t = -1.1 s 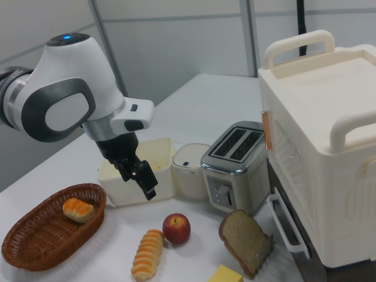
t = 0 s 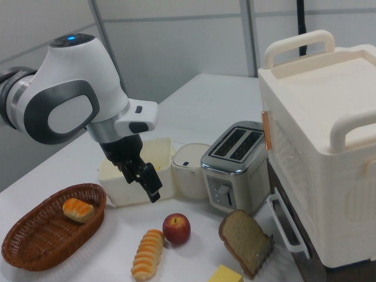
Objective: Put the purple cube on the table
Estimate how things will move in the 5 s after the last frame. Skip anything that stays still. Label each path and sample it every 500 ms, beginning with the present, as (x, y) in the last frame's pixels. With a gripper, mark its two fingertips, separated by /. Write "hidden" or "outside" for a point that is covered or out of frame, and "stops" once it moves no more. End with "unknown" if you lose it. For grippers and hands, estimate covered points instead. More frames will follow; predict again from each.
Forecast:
gripper: (156, 199)/(134, 182) (156, 199)/(134, 182) (156, 199)/(134, 182) (173, 215)/(152, 193) (213, 266)/(193, 234) outside/(229, 270) outside outside outside outside outside

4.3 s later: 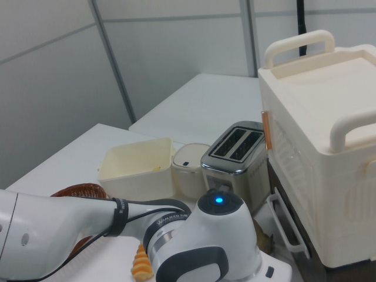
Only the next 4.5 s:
purple cube: hidden hidden hidden (217, 275) (209, 267) (201, 260) (195, 253) (200, 249) (204, 247) (204, 247)
gripper: outside outside outside (226, 276)/(213, 259) (204, 251)/(191, 237) (191, 236)/(179, 224) (193, 236)/(173, 219) (188, 209)/(168, 191) (122, 163)/(99, 147) (136, 187)/(115, 169)

